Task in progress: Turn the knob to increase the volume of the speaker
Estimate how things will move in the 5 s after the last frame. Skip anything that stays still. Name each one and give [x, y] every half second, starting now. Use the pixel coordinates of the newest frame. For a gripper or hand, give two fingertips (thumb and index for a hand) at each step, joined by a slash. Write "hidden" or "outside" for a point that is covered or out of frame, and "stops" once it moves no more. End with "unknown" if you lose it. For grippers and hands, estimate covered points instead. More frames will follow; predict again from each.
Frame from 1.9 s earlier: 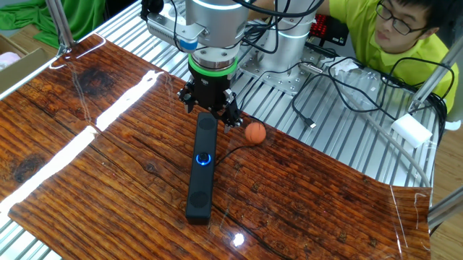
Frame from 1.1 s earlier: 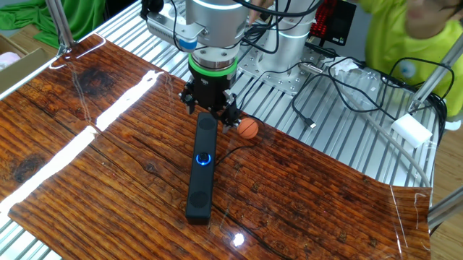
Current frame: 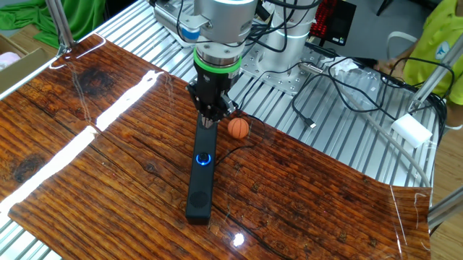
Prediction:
human hand: [378, 62]/[373, 66] [388, 66]/[384, 71] [390, 66]/[386, 72] [390, 66]/[386, 72] [372, 58]/[368, 64] outside outside outside outside outside outside
gripper: [209, 124]/[209, 124] [209, 127]/[209, 127] [210, 131]/[210, 131] [210, 137]/[210, 137] [209, 142]/[209, 142] [206, 149]/[206, 149] [204, 152]/[204, 152] stops

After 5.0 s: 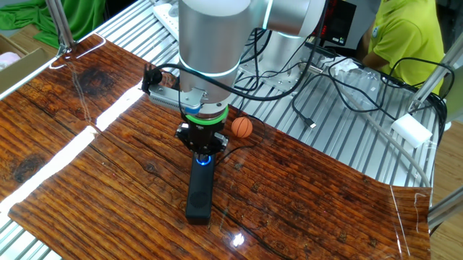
gripper: [202, 156]/[202, 156] [200, 154]/[200, 154] [205, 147]/[205, 147] [211, 147]/[211, 147] [211, 149]/[211, 149] [209, 151]/[209, 151] [208, 153]/[208, 153] stops

